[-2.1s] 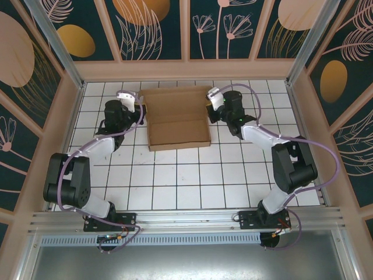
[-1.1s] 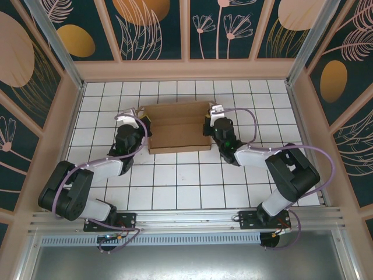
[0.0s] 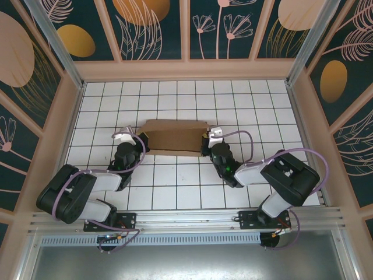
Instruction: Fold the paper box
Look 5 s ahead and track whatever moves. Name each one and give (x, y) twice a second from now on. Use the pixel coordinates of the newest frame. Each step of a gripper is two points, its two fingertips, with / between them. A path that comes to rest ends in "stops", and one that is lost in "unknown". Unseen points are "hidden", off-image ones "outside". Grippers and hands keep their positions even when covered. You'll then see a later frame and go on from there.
brown cardboard box: (175, 138) (175, 136) (177, 135) (184, 132) stops
robot's left gripper: (144, 133)/(144, 133) (141, 138)/(141, 138) (144, 135)/(144, 135) (154, 139)/(157, 139) (140, 148)/(157, 143) (126, 151)/(143, 141) (120, 123)/(138, 114) (149, 120)/(165, 116) (154, 126)/(163, 123) stops
robot's right gripper: (205, 134)/(206, 134) (202, 139)/(212, 136) (208, 144)/(217, 140) (201, 111)/(208, 110) (198, 128)/(205, 127) (200, 128)/(207, 127) (201, 132)/(208, 131) (216, 120)/(226, 121) (213, 133)/(222, 135) (211, 131)/(222, 129) (185, 144)/(190, 131)

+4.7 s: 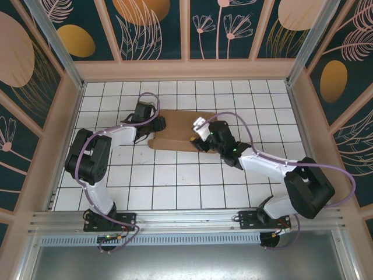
brown cardboard box: (186, 131) (186, 128) (186, 125) (186, 126) (185, 127) (185, 127) (182, 127) (180, 126) (177, 125) stops
robot's left gripper: (154, 124)/(162, 123) (154, 124)/(162, 123) (154, 124)/(162, 123) (146, 115)/(158, 114) (158, 132)/(172, 130) (146, 127)/(159, 124) (152, 123)/(155, 122) (150, 123)/(151, 122) stops
robot's right gripper: (194, 137)/(204, 127) (182, 148)/(186, 135) (185, 138)/(186, 133) (183, 126)/(190, 116) (198, 101)/(209, 98) (214, 108)/(226, 109) (213, 113)/(223, 116) (212, 116)/(222, 122) (209, 118)/(218, 124) stops

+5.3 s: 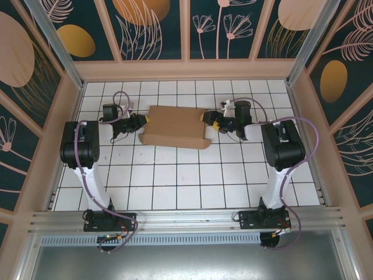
brown cardboard box: (177, 127) (176, 126) (180, 126) (184, 126) (188, 126) (187, 124) (185, 124) (184, 125) (183, 125) (181, 129) (178, 136)
robot's left gripper: (147, 122)/(148, 121) (147, 122)/(148, 121) (146, 122)/(147, 121) (138, 126)/(146, 120) (154, 117)/(168, 123) (167, 128)/(177, 141) (170, 122)/(177, 136) (171, 122)/(176, 134) (168, 121)/(170, 128) (169, 127)/(170, 135) (161, 136)/(162, 144)
robot's right gripper: (201, 118)/(210, 124) (196, 119)/(204, 125) (189, 119)/(193, 124) (196, 120)/(199, 125) (201, 121)/(204, 126) (202, 120)/(205, 126) (202, 118)/(204, 124) (201, 119)/(202, 127) (202, 119)/(203, 130) (210, 124)/(215, 134) (222, 135)/(230, 143)

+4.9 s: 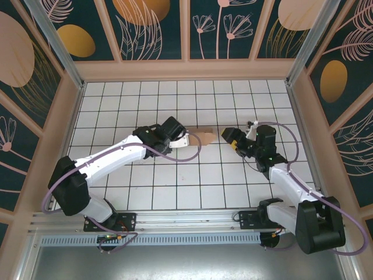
brown cardboard box: (178, 136) (177, 135) (182, 145) (182, 145) (178, 150) (172, 148) (171, 149) (169, 151) (168, 151) stops
robot's left gripper: (164, 135)/(165, 144) (163, 135)/(165, 143) (168, 142)/(169, 152) (169, 139)/(168, 152) (170, 144)/(169, 157) (172, 138)/(173, 150) (173, 130)/(175, 152) (171, 130)/(175, 153) (161, 104)/(177, 125) (116, 109)/(140, 108) (115, 126)/(137, 122)
robot's right gripper: (221, 133)/(229, 141) (226, 136)/(238, 143) (224, 129)/(234, 136) (195, 132)/(203, 136) (189, 144)/(196, 148) (198, 135)/(205, 139) (202, 130)/(211, 134) (203, 128)/(212, 132) (212, 118)/(227, 123) (206, 129)/(217, 132) (194, 144)/(208, 145)

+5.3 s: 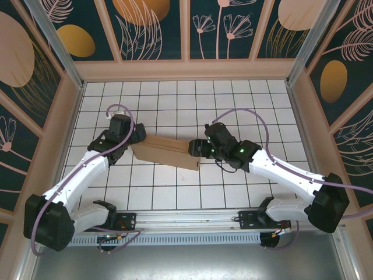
brown cardboard box: (166, 152) (166, 151) (170, 149) (177, 140) (185, 129) (187, 127) stops
robot's left gripper: (118, 134)/(139, 128) (125, 137)/(142, 128) (136, 137)/(144, 129) (141, 134)/(147, 124) (152, 123)/(159, 113) (154, 118)/(161, 108) (154, 119)/(163, 107) (152, 117)/(162, 105) (142, 113)/(154, 102) (122, 101)/(142, 95) (111, 96)/(135, 95)
robot's right gripper: (192, 147)/(206, 148) (190, 147)/(204, 148) (193, 140)/(203, 144) (199, 130)/(207, 134) (208, 117)/(217, 122) (210, 114)/(219, 119) (208, 111)/(219, 117) (208, 112)/(220, 118) (211, 109)/(224, 115) (227, 99)/(242, 103) (227, 103)/(242, 99)

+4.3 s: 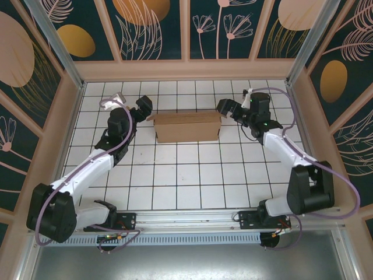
robot's left gripper: (129, 107)/(145, 97) (112, 97)/(136, 93) (116, 100)/(140, 102) (127, 119)/(145, 131) (138, 115)/(149, 127) (145, 115)/(151, 124) (148, 116)/(151, 121) stops
robot's right gripper: (219, 104)/(234, 111) (229, 102)/(244, 100) (226, 109)/(244, 105) (221, 132)/(232, 118) (226, 125)/(235, 112) (228, 122)/(236, 111) (229, 117)/(235, 108) (225, 122)/(230, 113) (223, 120)/(226, 115) (223, 116)/(223, 116) (220, 107)/(220, 107)

